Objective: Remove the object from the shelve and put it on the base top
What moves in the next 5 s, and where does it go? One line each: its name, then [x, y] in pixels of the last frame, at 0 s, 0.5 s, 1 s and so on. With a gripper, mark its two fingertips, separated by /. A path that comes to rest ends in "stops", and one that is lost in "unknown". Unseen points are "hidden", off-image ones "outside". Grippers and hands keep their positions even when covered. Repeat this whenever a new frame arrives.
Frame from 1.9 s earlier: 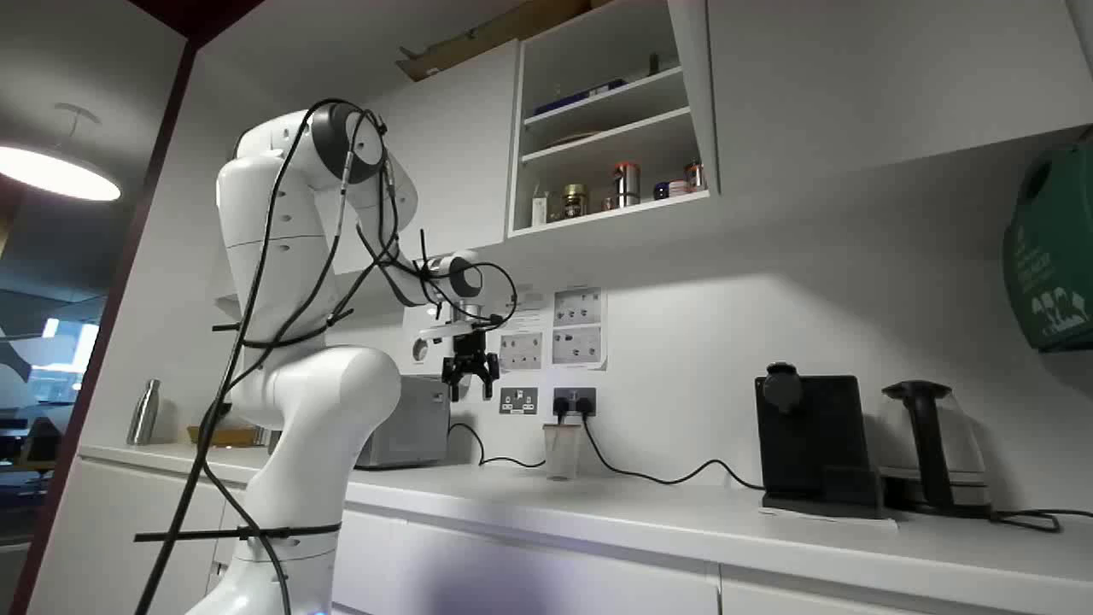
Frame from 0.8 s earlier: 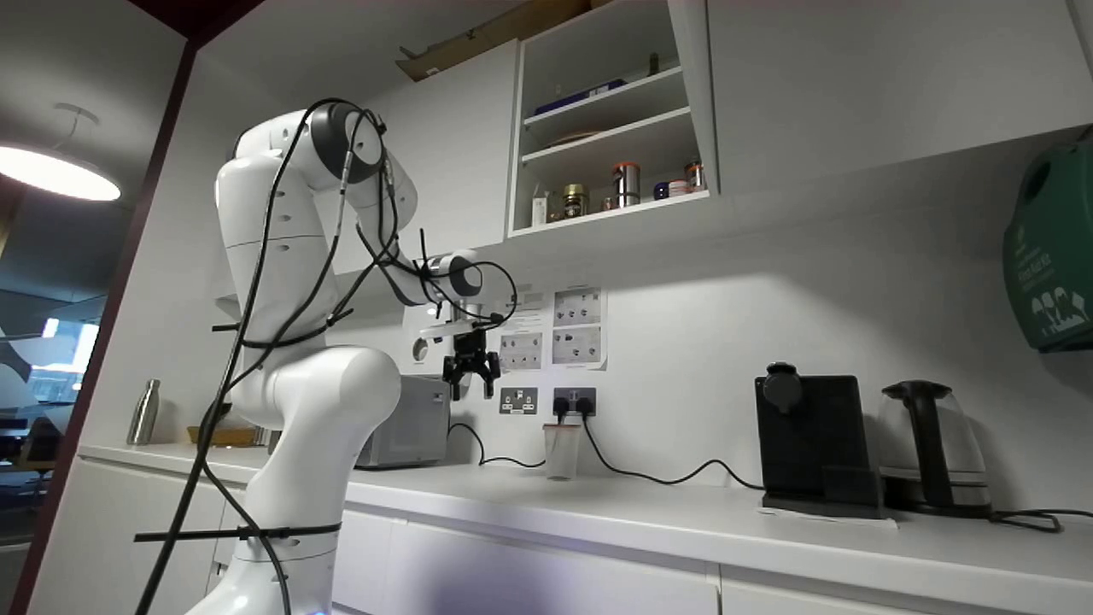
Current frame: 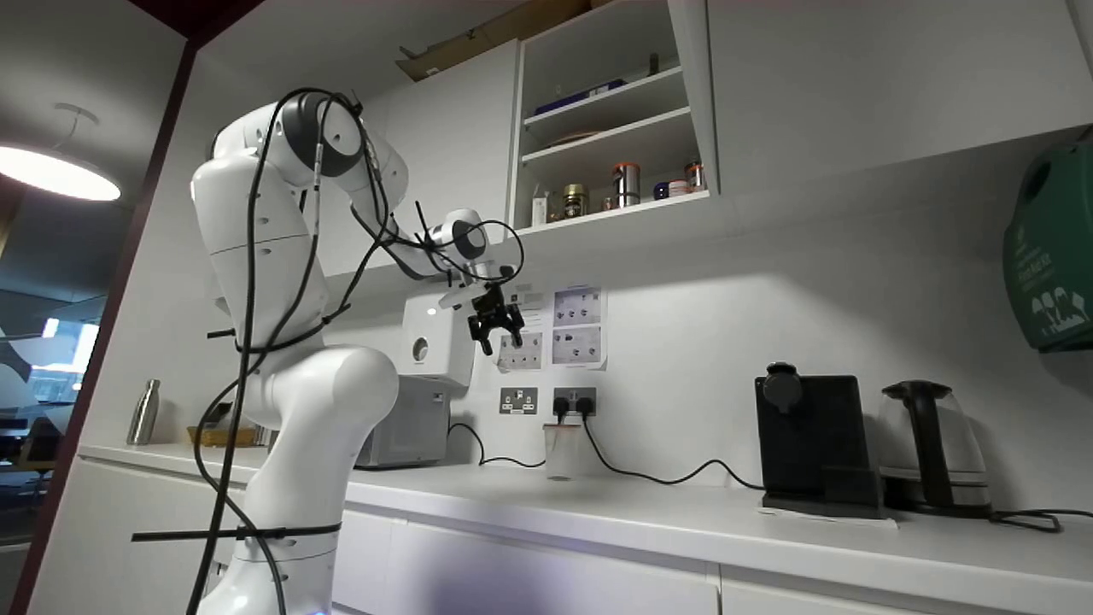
gripper: [519, 348]/[492, 355] [538, 314]/[513, 323] [555, 282]/[532, 291] [563, 258]/[541, 268] [568, 239]/[547, 249] [568, 241]/[547, 251] [576, 230]/[555, 241] [590, 207]/[570, 219] [604, 191]/[585, 203] [609, 178]/[590, 192] [618, 187]/[599, 201]

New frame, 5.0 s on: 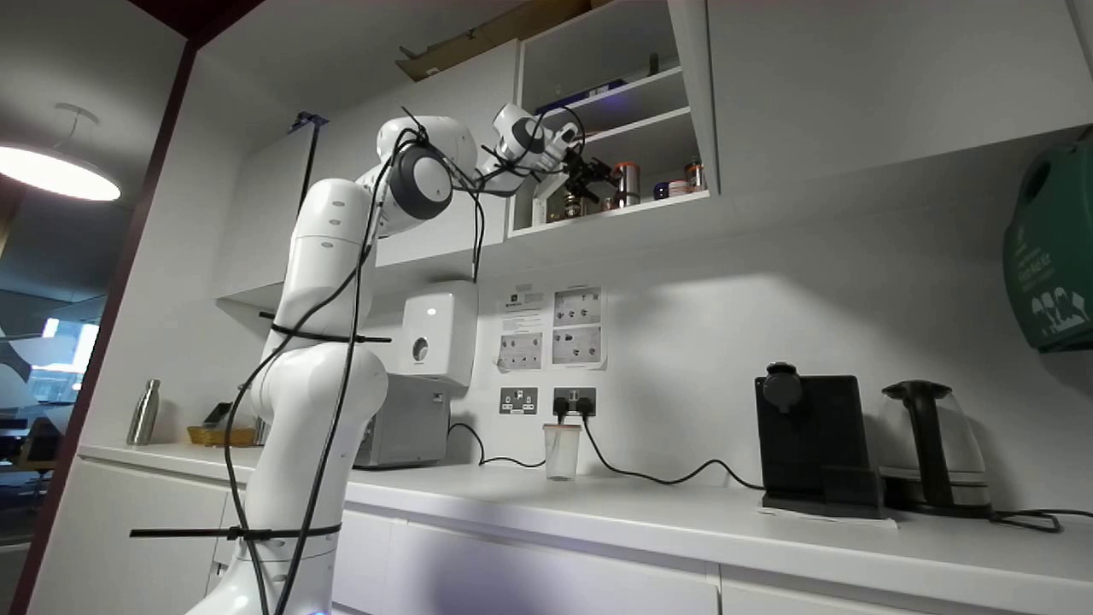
steel canister with orange lid: [627, 188] [627, 188] [627, 188] [627, 187] [627, 183] [624, 181] [616, 178] [604, 175] [591, 173] [584, 197] [577, 221]
gripper: [618, 187]/[599, 201] [624, 186]/[606, 200] [631, 185]/[613, 199] [633, 189]/[619, 200] [633, 187]/[619, 198] [630, 183]/[616, 194] [626, 180]/[612, 192] [610, 179]/[595, 191] [595, 174]/[580, 187] [586, 181]/[571, 194] [582, 221]/[566, 233]

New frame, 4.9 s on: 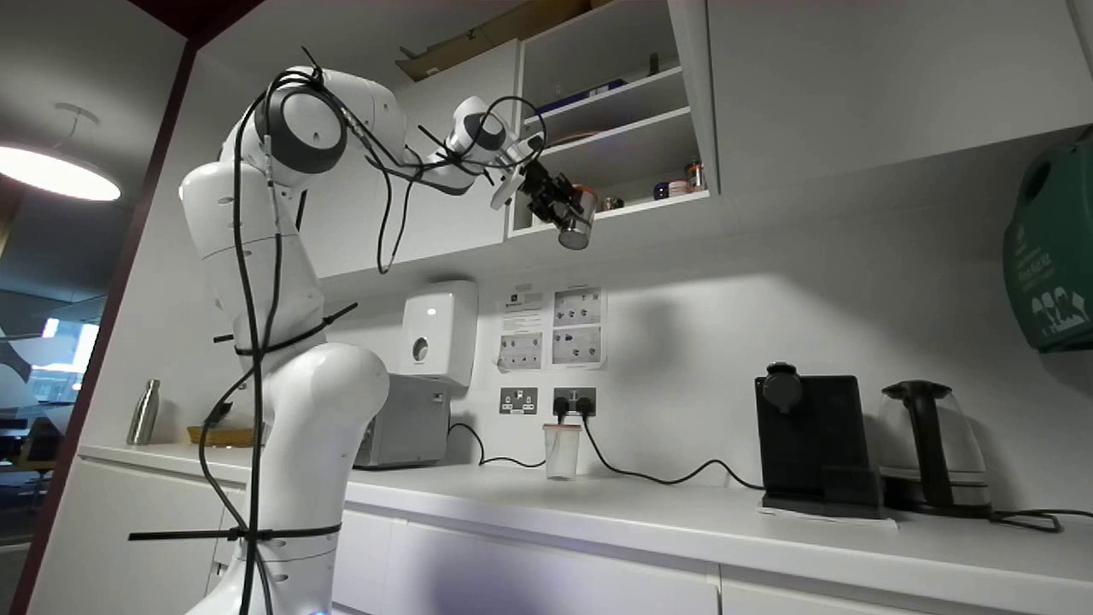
steel canister with orange lid: [577, 219] [578, 238] [578, 255] [568, 255] [543, 217] [549, 236] [552, 249] [553, 255] [553, 256] [554, 261] [556, 289]
gripper: [583, 216]/[567, 228] [577, 244]/[561, 254] [584, 258]/[567, 267] [574, 261]/[557, 268] [550, 219]/[534, 226] [553, 235]/[537, 242] [557, 251]/[541, 259] [557, 255]/[542, 262] [557, 256]/[542, 263] [558, 258]/[542, 265] [560, 290]/[544, 297]

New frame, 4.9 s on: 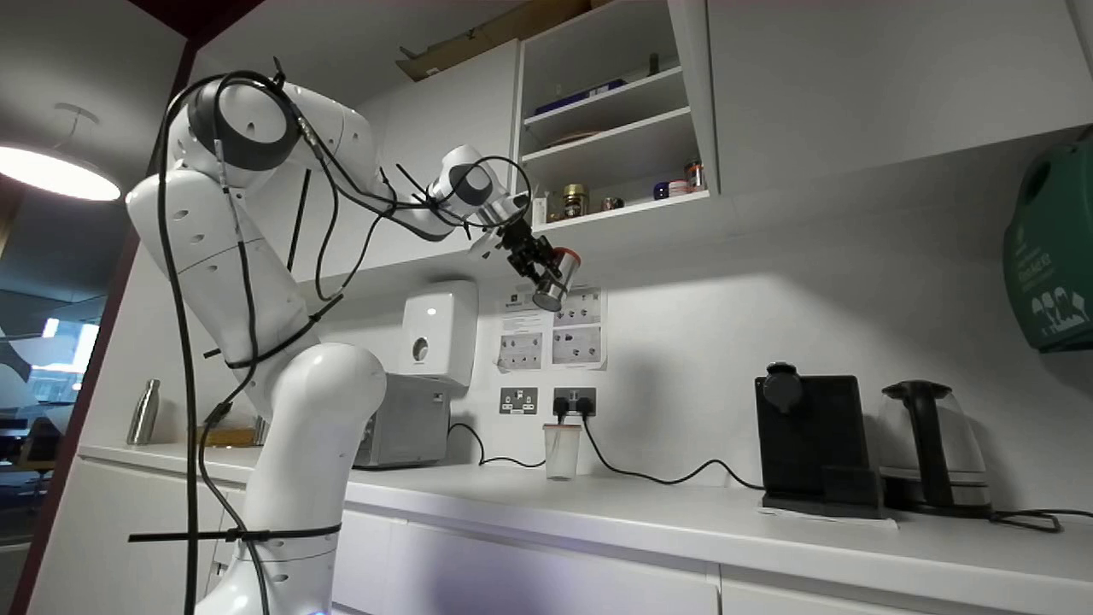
steel canister with orange lid: [557, 278] [555, 317] [553, 341] [550, 364] [552, 373] [555, 379] [555, 395] [555, 412] [565, 424] [571, 439] [575, 436]
gripper: [560, 280]/[544, 287] [559, 318]/[543, 324] [559, 347]/[541, 354] [557, 366]/[539, 371] [557, 378]/[539, 381] [558, 381]/[540, 383] [556, 392]/[538, 395] [557, 416]/[539, 416] [568, 427]/[549, 427] [580, 442]/[561, 442] [567, 456]/[547, 457]

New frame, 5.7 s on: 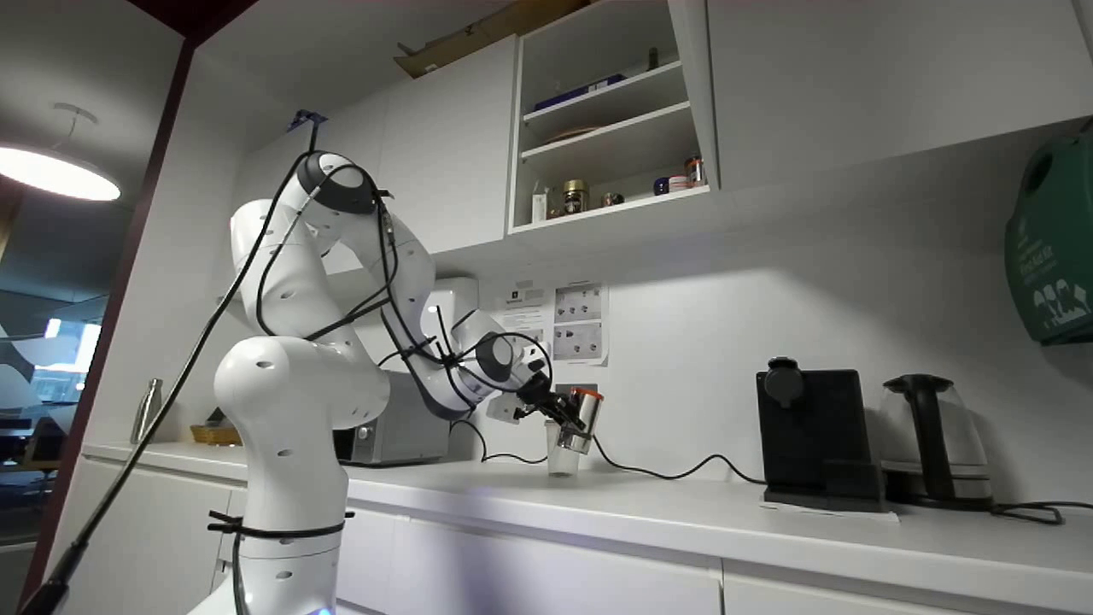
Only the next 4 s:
steel canister with orange lid: [581, 420] [579, 429] [579, 444] [579, 453] stops
gripper: [580, 432]/[564, 429] [578, 439]/[563, 437] [581, 454]/[566, 454] [580, 461]/[565, 460] [580, 465]/[565, 464] [580, 471]/[563, 470] [573, 493]/[553, 493] [559, 483]/[539, 483] [528, 461]/[509, 463]

